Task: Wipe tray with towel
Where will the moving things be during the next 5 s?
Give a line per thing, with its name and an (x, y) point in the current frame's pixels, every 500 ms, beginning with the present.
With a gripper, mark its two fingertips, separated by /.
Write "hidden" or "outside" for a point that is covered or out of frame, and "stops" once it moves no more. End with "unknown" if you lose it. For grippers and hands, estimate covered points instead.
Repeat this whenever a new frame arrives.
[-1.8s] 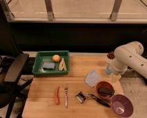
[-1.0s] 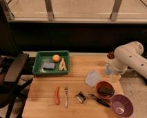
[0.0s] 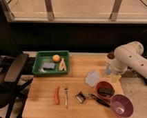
light blue-gray towel: (93, 79) (93, 79) (93, 79) (93, 79) (93, 79) (93, 79) (93, 79) (92, 79) (91, 77) (85, 70) (80, 63)
robot's right gripper: (113, 83)/(109, 69) (108, 80)/(103, 68) (99, 79)/(93, 67) (96, 78)/(92, 67) (96, 78)/(92, 68) (94, 82)/(89, 71) (93, 84)/(89, 75) (91, 81)/(90, 79) (92, 79)/(91, 78) (87, 67)/(86, 66) (80, 64)/(79, 63)

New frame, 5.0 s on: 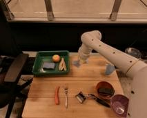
light blue-gray towel: (80, 63) (72, 62) (64, 61) (54, 63) (55, 65) (57, 67) (58, 69) (57, 69) (54, 69) (52, 71) (58, 70)
blue-gray sponge: (49, 66) (49, 66) (49, 66) (49, 66) (49, 66) (49, 66) (49, 66) (48, 66) (46, 66) (44, 67) (44, 67)
beige A-shaped clip: (62, 65) (62, 65) (62, 65) (62, 65) (62, 65) (62, 65) (62, 65) (62, 65) (61, 66) (60, 67) (64, 65)
robot's right gripper: (80, 64)/(79, 63) (79, 63)/(78, 63) (64, 62)/(63, 61) (55, 63)/(54, 63) (55, 65)/(54, 64) (56, 69)/(56, 68) (59, 71)/(58, 71) (57, 69)/(56, 68) (51, 69)/(51, 68) (52, 73)/(51, 73) (58, 71)/(58, 71)

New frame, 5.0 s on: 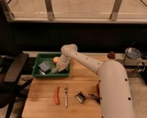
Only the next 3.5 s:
light blue-gray towel: (58, 70) (55, 66) (55, 70) (58, 70) (56, 68) (56, 69) (58, 70) (59, 67)
robot's right gripper: (58, 71)/(58, 71) (55, 67)/(55, 66) (55, 72)/(55, 72) (59, 72)/(58, 71) (56, 67)/(56, 66) (54, 71)/(54, 71) (59, 73)/(59, 72) (59, 66)/(58, 66)

